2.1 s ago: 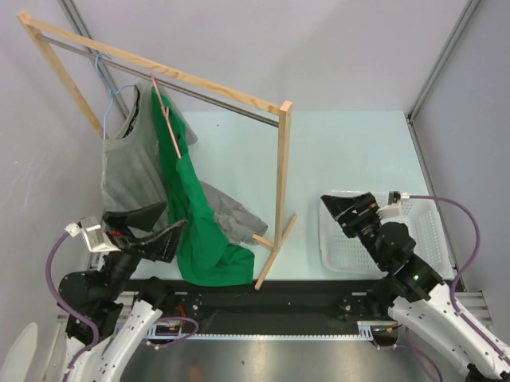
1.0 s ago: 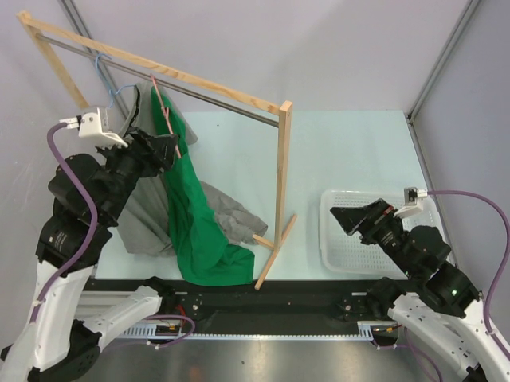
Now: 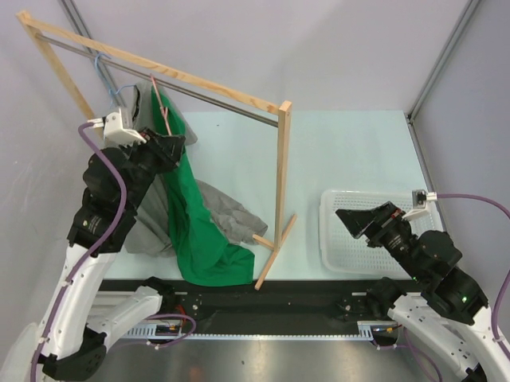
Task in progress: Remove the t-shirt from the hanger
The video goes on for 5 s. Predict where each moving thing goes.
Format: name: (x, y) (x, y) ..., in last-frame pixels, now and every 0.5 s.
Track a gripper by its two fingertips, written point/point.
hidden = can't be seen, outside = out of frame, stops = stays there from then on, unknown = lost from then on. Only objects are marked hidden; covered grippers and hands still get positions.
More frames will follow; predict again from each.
green t-shirt: (201, 219) (196, 208) (194, 181) (202, 204) (214, 217) (219, 225) (220, 225) (221, 224) (228, 223) (236, 224) (236, 225)
pink hanger: (168, 127) (167, 124) (163, 119) (178, 148) (223, 164) (252, 171) (258, 172) (261, 173) (264, 178) (268, 184) (269, 187)
robot's left gripper: (178, 137)/(182, 136) (176, 137)/(176, 137) (170, 134)/(170, 134) (189, 163)/(189, 163) (229, 174)/(229, 174) (255, 182)/(255, 182) (258, 187)/(258, 187) (258, 190)/(258, 190) (258, 193)/(258, 193) (260, 202)/(260, 202) (259, 207)/(259, 207)
robot's right gripper: (338, 209)/(352, 215) (338, 210)/(352, 217) (336, 210)/(351, 216) (328, 207)/(345, 213) (321, 191)/(343, 196) (285, 178)/(304, 181) (273, 175)/(288, 176) (274, 170)/(286, 172) (284, 168)/(286, 168) (318, 160)/(318, 160) (316, 164)/(316, 164)

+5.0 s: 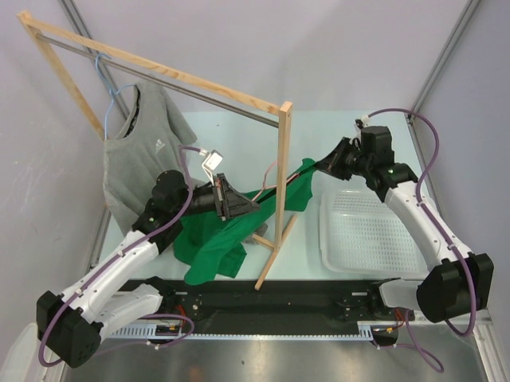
pink hanger: (269, 187) (269, 187) (269, 185) (264, 156) (259, 127) (264, 94) (257, 90) (262, 106) (240, 155) (223, 173) (238, 165)
robot's left gripper: (260, 207)/(260, 207) (260, 209)/(260, 209) (258, 208)/(258, 208) (264, 185)/(264, 185) (261, 139)/(261, 139) (265, 117)/(265, 117) (260, 108)/(260, 108) (268, 107)/(268, 107) (242, 159)/(242, 159) (226, 186)/(226, 186) (239, 185)/(239, 185)
robot's right gripper: (317, 165)/(317, 165) (314, 153)/(314, 153) (316, 171)/(316, 171) (309, 173)/(309, 173) (300, 172)/(300, 172) (295, 167)/(310, 174) (300, 164)/(316, 173) (307, 167)/(323, 176) (311, 172)/(327, 180) (317, 172)/(332, 180) (321, 173)/(336, 181)

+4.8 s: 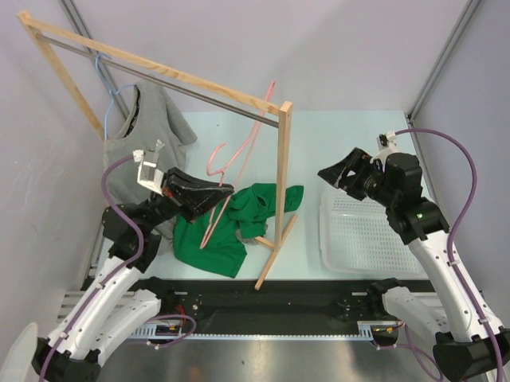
green t-shirt: (229, 226) (229, 226) (229, 226) (229, 226) (229, 226) (229, 226) (229, 226) (229, 225) (229, 224) (290, 192) (364, 149)
pink hanger: (232, 166) (250, 162) (266, 159) (277, 158) (273, 167) (264, 181) (269, 174) (270, 173) (269, 174) (270, 173) (273, 169)
robot's left gripper: (233, 187)/(233, 187) (250, 179)/(250, 179) (266, 177)/(266, 177) (276, 171)/(276, 171) (274, 173)/(275, 176) (245, 167)/(254, 187) (160, 172)/(173, 182) (159, 185)/(179, 190) (160, 188)/(181, 193) (159, 189)/(180, 193) (152, 193)/(172, 195)
robot's right gripper: (321, 172)/(336, 180) (322, 172)/(337, 180) (323, 172)/(338, 181) (323, 173)/(339, 181) (324, 173)/(339, 181) (324, 177)/(340, 185) (292, 185)/(313, 191) (268, 199)/(290, 201) (271, 192)/(276, 193) (327, 143)/(327, 143) (398, 100)/(398, 100)

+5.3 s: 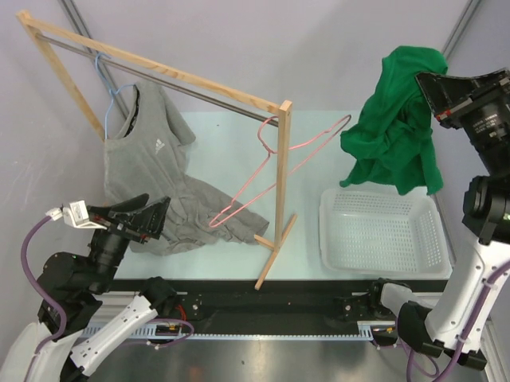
green t-shirt: (396, 127) (383, 172) (378, 217) (367, 243) stops
pink hanger: (276, 166) (267, 175) (270, 170) (264, 177) (269, 172) (261, 184) (266, 176) (264, 179) (267, 169) stops
robot's left gripper: (148, 193)/(168, 195) (147, 194)/(167, 196) (147, 190)/(167, 192) (128, 172)/(152, 172) (74, 154)/(113, 149) (107, 144)/(138, 143) (95, 130)/(125, 126) (102, 124)/(123, 121) (102, 111)/(121, 109) (115, 108)/(116, 108) (124, 109)/(124, 109)
robot's right gripper: (423, 73)/(423, 73) (424, 107)/(424, 107) (412, 182)/(412, 182) (371, 228)/(371, 228) (353, 219)/(372, 235) (351, 207)/(373, 223) (349, 214)/(371, 229) (347, 216)/(369, 229) (346, 213)/(368, 227) stops

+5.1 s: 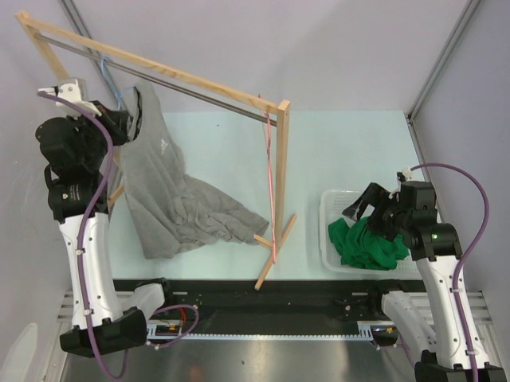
pink hanger: (270, 169) (268, 177) (270, 178) (269, 180) (266, 181) (265, 182) (265, 179) stops
gray t-shirt: (175, 191) (178, 184) (182, 180) (184, 179) (186, 175) (188, 172) (196, 187) (212, 204) (225, 211) (230, 214) (231, 215)
blue hanger: (127, 108) (136, 108) (144, 106) (146, 107) (144, 109) (143, 111) (156, 133) (209, 152) (261, 165) (281, 172) (284, 175)
robot's left gripper: (125, 111)/(125, 111) (134, 109)/(134, 109) (140, 108)/(140, 108) (139, 109)/(139, 109) (137, 113)/(137, 113) (133, 113)/(133, 113) (150, 137)/(150, 137) (207, 145)/(207, 145) (266, 163)/(266, 163) (277, 169)/(277, 169) (280, 173)/(280, 173)
robot's right gripper: (345, 212)/(367, 225) (345, 212)/(367, 225) (346, 211)/(368, 224) (346, 212)/(368, 225) (346, 214)/(368, 227) (346, 215)/(369, 228) (346, 214)/(369, 227) (344, 210)/(366, 223) (328, 187)/(350, 196) (295, 153)/(311, 155) (283, 151)/(294, 151)

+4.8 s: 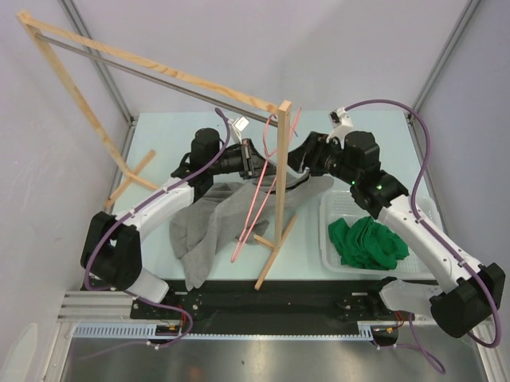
gray t-shirt: (230, 215) (231, 215) (237, 215) (241, 208) (241, 204) (241, 202) (239, 202) (238, 207) (242, 206) (245, 214) (244, 217)
blue hanger: (284, 174) (285, 175) (289, 176) (288, 174) (282, 169) (281, 168) (284, 169) (290, 172) (289, 172) (277, 167) (265, 188)
robot's left gripper: (280, 172)/(280, 172) (280, 174)/(280, 174) (278, 175)/(281, 174) (218, 169)/(236, 172) (190, 175)/(209, 173) (218, 180)/(219, 180) (194, 169)/(194, 169) (147, 172)/(147, 172) (168, 171)/(168, 171) (172, 159)/(190, 157) (215, 161)/(230, 168)
robot's right gripper: (284, 156)/(297, 157) (278, 153)/(288, 154) (280, 158)/(281, 158) (290, 148)/(291, 148) (291, 147)/(291, 147) (291, 148)/(292, 148) (293, 146)/(294, 146) (316, 155)/(317, 155) (322, 153)/(323, 153) (294, 138)/(295, 138) (270, 158)/(271, 158)

